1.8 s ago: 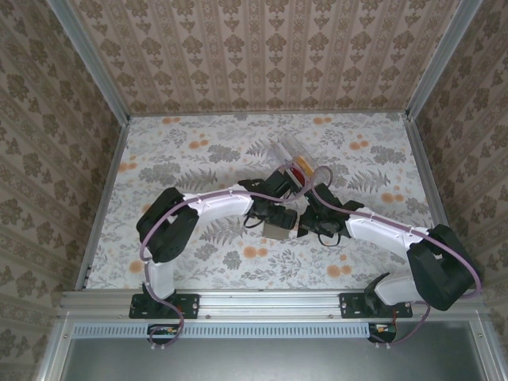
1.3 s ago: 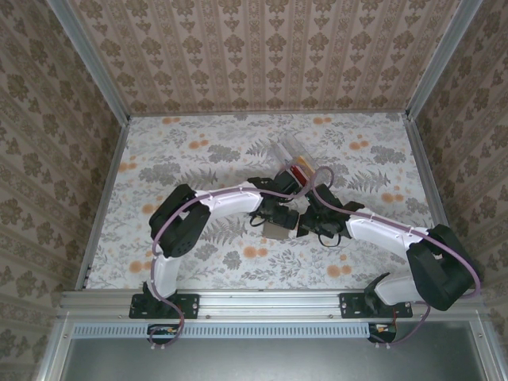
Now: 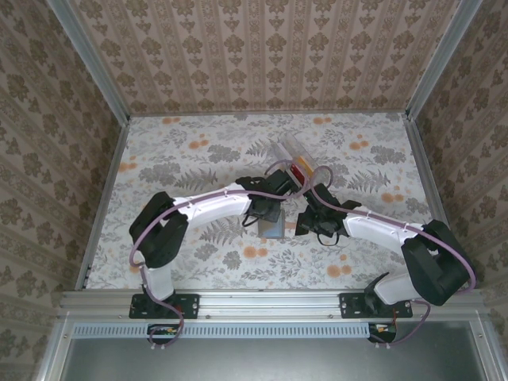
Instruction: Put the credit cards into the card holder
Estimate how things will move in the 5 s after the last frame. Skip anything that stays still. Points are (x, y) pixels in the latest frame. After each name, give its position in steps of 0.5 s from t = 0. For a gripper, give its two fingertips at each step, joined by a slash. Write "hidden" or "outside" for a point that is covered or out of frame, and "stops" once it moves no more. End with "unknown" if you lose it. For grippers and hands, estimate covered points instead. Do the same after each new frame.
black card: (302, 224) (302, 224) (302, 222) (302, 221) (299, 221) (298, 221) (298, 221) (292, 220) (285, 219) (278, 221) (275, 222)
robot's left gripper: (261, 210)/(270, 213) (241, 211)/(253, 213) (248, 213)/(250, 214) (258, 216)/(260, 216) (259, 217)/(261, 216) (259, 217)/(261, 217) (259, 217)/(261, 216) (260, 216)/(262, 216) (260, 217)/(262, 217) (256, 219)/(261, 218) (243, 216)/(259, 213)
robot's right gripper: (309, 223)/(310, 223) (309, 222)/(310, 223) (308, 220)/(309, 220) (306, 217)/(307, 217) (302, 217)/(303, 217) (300, 219)/(300, 219) (300, 218)/(300, 218) (290, 216)/(290, 216) (283, 217)/(283, 217) (281, 218)/(281, 218) (278, 221)/(279, 221)

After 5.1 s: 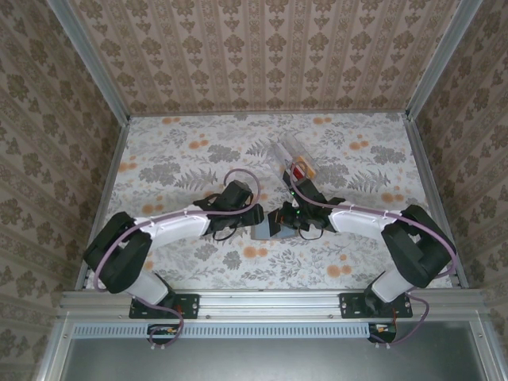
black card: (275, 222) (277, 223) (275, 222) (271, 223) (268, 224) (266, 224) stops
robot's right gripper: (278, 220)/(278, 220) (282, 220)/(283, 220) (279, 221)/(279, 221) (275, 221)/(275, 221) (271, 223)/(272, 223) stops

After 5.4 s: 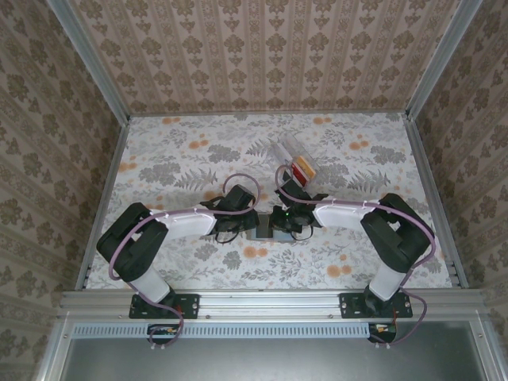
robot's left gripper: (247, 222)/(254, 221) (247, 223)/(255, 220) (247, 222)/(254, 221) (247, 222)/(254, 220) (247, 222)/(254, 220) (246, 222)/(253, 221) (245, 222)/(253, 221) (245, 222)/(253, 221) (245, 222)/(253, 221) (244, 222)/(253, 221) (243, 210)/(255, 210)
robot's right gripper: (271, 226)/(274, 227) (266, 227)/(268, 227) (266, 223)/(270, 225) (264, 218)/(269, 219) (261, 219)/(266, 220) (280, 212)/(285, 213) (301, 222)/(306, 223) (298, 221)/(302, 222) (306, 221)/(309, 222) (305, 225)/(309, 226) (302, 197)/(311, 200)

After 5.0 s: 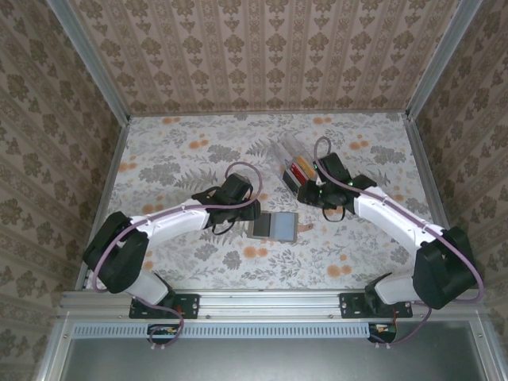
robot's left gripper: (243, 210)/(255, 210) (232, 200)/(253, 197) (230, 198)/(251, 193) stops
robot's right gripper: (302, 197)/(311, 199) (299, 177)/(310, 175) (296, 176)/(305, 170) (298, 176)/(307, 170) (301, 172)/(307, 167) (303, 171)/(307, 167) stops

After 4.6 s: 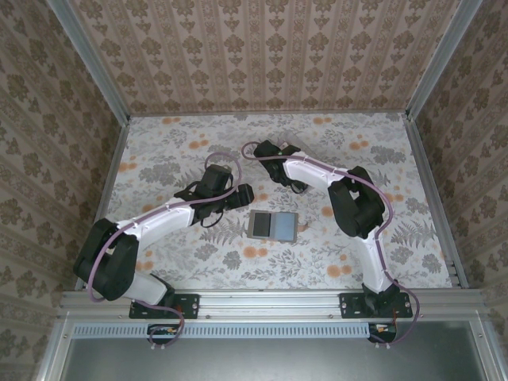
red VIP card: hidden hidden hidden hidden hidden (308, 171) (312, 168) (312, 167) (297, 170) (281, 176) (274, 174)
red card with black stripe: hidden hidden hidden hidden hidden hidden hidden (311, 167) (297, 170) (281, 176) (274, 174)
robot's left gripper: (228, 200)/(248, 194) (228, 200)/(249, 194) (228, 200)/(249, 195) (229, 201)/(249, 195) (229, 201)/(249, 196) (229, 201)/(250, 196) (229, 201)/(250, 196) (230, 201)/(250, 196) (238, 189)/(256, 181) (247, 173)/(261, 163) (251, 172)/(261, 160)
robot's right gripper: (304, 171)/(310, 165) (305, 170)/(311, 165) (306, 168)/(311, 164) (307, 167)/(309, 165) (305, 171)/(305, 171) (307, 170)/(307, 170) (311, 167)/(311, 167) (311, 163)/(312, 163) (303, 170)/(304, 170) (285, 179)/(286, 179) (280, 175)/(281, 176)

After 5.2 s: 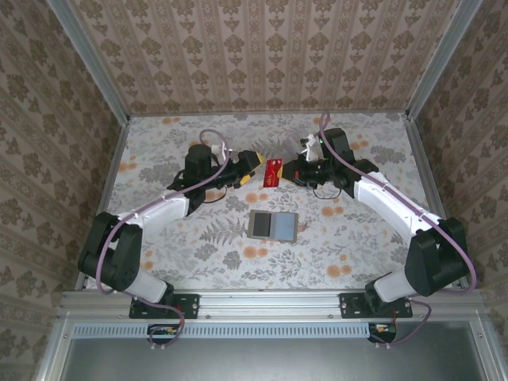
red VIP card: (272, 173) (271, 171) (268, 171) (267, 170) (267, 169) (267, 167) (267, 166) (268, 165) (270, 165) (273, 163) (281, 162)
red card with black stripe: (272, 173) (271, 171) (268, 171) (267, 170) (267, 169) (267, 167) (267, 166) (268, 165) (269, 165) (267, 166) (261, 172)
robot's left gripper: (254, 172)/(263, 161) (257, 171)/(265, 159) (260, 170)/(266, 159) (264, 166)/(265, 161) (263, 162)/(263, 162) (263, 160)/(263, 159) (263, 160)/(263, 158) (263, 161)/(263, 158) (262, 161)/(263, 158) (261, 162)/(261, 160) (253, 168)/(253, 168)
robot's right gripper: (279, 175)/(279, 175) (277, 174)/(277, 174) (276, 173)/(276, 173) (274, 172)/(274, 173) (270, 171)/(274, 175) (266, 172)/(270, 175) (269, 171)/(273, 175) (273, 169)/(277, 172) (275, 170)/(278, 172) (279, 168)/(280, 168) (286, 170)/(286, 170)

